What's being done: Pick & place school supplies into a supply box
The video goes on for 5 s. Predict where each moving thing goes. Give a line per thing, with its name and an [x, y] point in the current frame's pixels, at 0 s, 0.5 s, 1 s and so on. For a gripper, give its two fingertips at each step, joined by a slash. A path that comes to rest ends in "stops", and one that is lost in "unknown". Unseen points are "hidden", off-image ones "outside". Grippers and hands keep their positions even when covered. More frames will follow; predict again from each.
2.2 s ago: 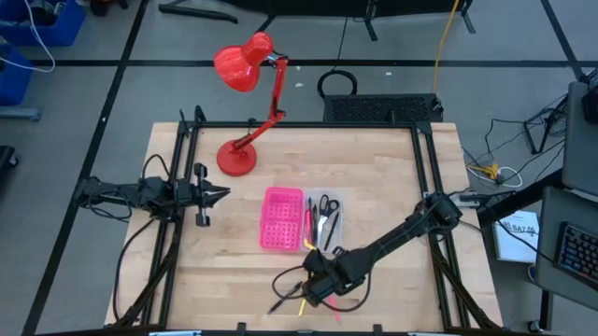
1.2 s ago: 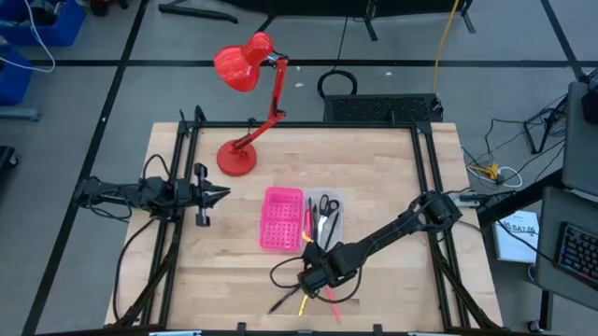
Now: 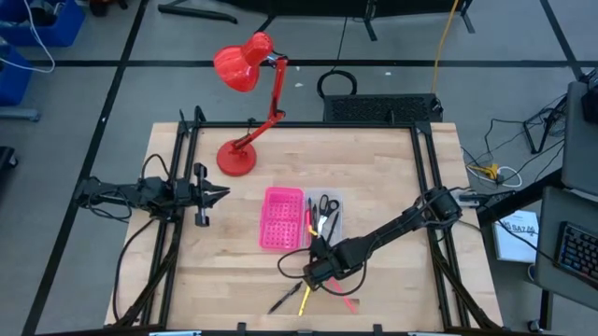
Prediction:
pink pencil: [342, 294] [334, 300] [320, 269] [323, 230] [334, 223] [337, 222] stops
robot's left gripper: [230, 189]/[230, 192] [229, 188]/[229, 191] [229, 188]/[229, 191] [229, 188]/[229, 191] [229, 187]/[229, 190] [228, 187]/[229, 190] [228, 188]/[229, 190] [227, 186]/[227, 189] [235, 195]/[235, 197] [240, 201]/[240, 204] [239, 191]/[240, 193]
robot's right gripper: [333, 271]/[334, 270] [319, 286]/[320, 285] [302, 246]/[302, 246] [318, 197]/[319, 197] [328, 200]/[329, 200] [329, 201]/[332, 201] [326, 201]/[332, 199] [327, 186]/[330, 179] [325, 193]/[326, 187] [340, 201]/[340, 201] [359, 196]/[359, 196]

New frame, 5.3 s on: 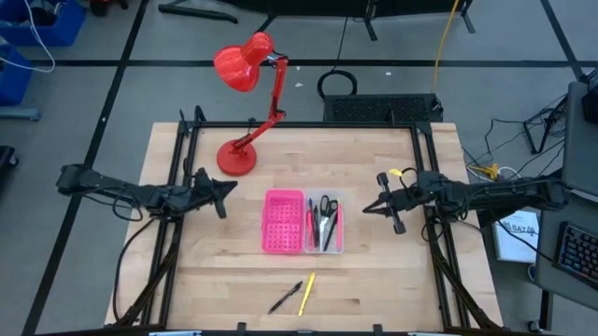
robot's left gripper: [238, 183]/[238, 184] [248, 188]/[248, 188] [269, 226]/[269, 226] [272, 275]/[272, 275] [272, 293]/[277, 299] [278, 298]/[283, 309] [275, 296]/[279, 307] [270, 300]/[273, 305] [277, 300]/[279, 302] [292, 294]/[294, 295] [332, 250]/[334, 251]
robot's right gripper: [362, 209]/[362, 209] [364, 213]/[364, 213] [364, 215]/[364, 215] stops

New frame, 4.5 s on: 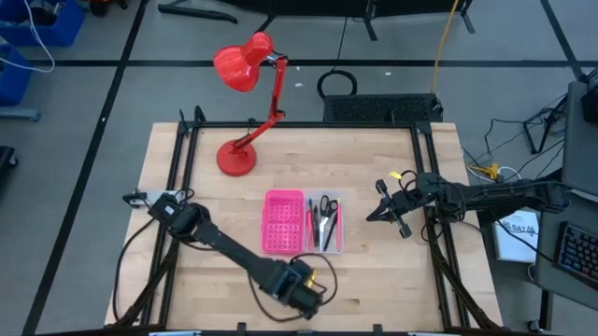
pink pencil: [339, 223] [339, 223] [339, 223] [339, 223] [339, 223] [336, 224] [332, 225] [328, 226] stops
robot's left gripper: [292, 294]/[294, 295] [332, 250]/[334, 251] [318, 218]/[320, 219] [310, 220]/[312, 220] [325, 227]/[327, 227] [322, 228]/[324, 228] [320, 229]/[322, 229] [317, 230]/[324, 230] [320, 212]/[329, 215] [296, 203]/[296, 204] [293, 226]/[293, 226]

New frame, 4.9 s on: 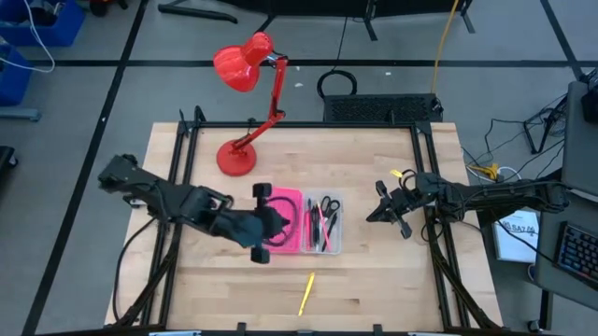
robot's left gripper: [290, 220]/[290, 221] [273, 221]/[273, 221] [257, 214]/[257, 214] [258, 205]/[258, 206] [258, 201]/[258, 202] stops
robot's right gripper: [366, 219]/[366, 219] [364, 209]/[364, 209] [358, 196]/[358, 196] [351, 195]/[351, 195] [334, 203]/[334, 203] [333, 212]/[333, 212] [330, 212]/[330, 212] [329, 211]/[329, 211] [330, 211]/[330, 211] [328, 207]/[328, 207] [319, 224]/[319, 224]

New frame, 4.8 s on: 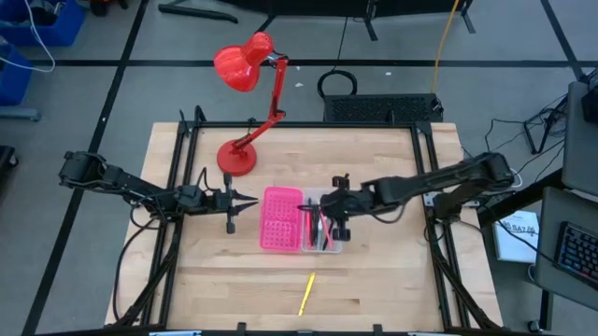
yellow pen: [306, 294] [306, 294] [306, 294] hidden hidden hidden hidden hidden [314, 227] hidden hidden
robot's right gripper: [323, 210]/[323, 210] [314, 247]/[314, 247] [299, 275]/[299, 275] [312, 293]/[306, 289] [311, 293]/[302, 288] [311, 296]/[302, 292] [310, 293]/[309, 292] [309, 270]/[308, 269] [316, 236]/[314, 236] [318, 224]/[317, 224] [317, 223]/[316, 223]

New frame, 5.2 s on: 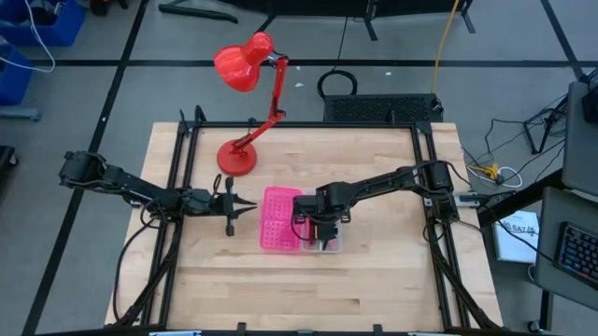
robot's left gripper: [257, 205]/[257, 208] [257, 205]/[257, 208] [257, 205]/[257, 208] [257, 205]/[257, 207] [257, 205]/[257, 207] [257, 205]/[257, 207] [258, 203]/[258, 206] [247, 199]/[248, 199] [235, 194]/[235, 194] [229, 198]/[229, 198] [230, 206]/[230, 206]
robot's right gripper: [317, 221]/[316, 221] [319, 217]/[312, 217] [310, 197]/[309, 196] [329, 195]/[329, 195] [333, 209]/[333, 209] [332, 209]/[332, 209] [326, 213]/[326, 213] [353, 207]/[353, 207] [370, 203]/[370, 203] [369, 198]/[369, 198] [370, 193]/[370, 193]

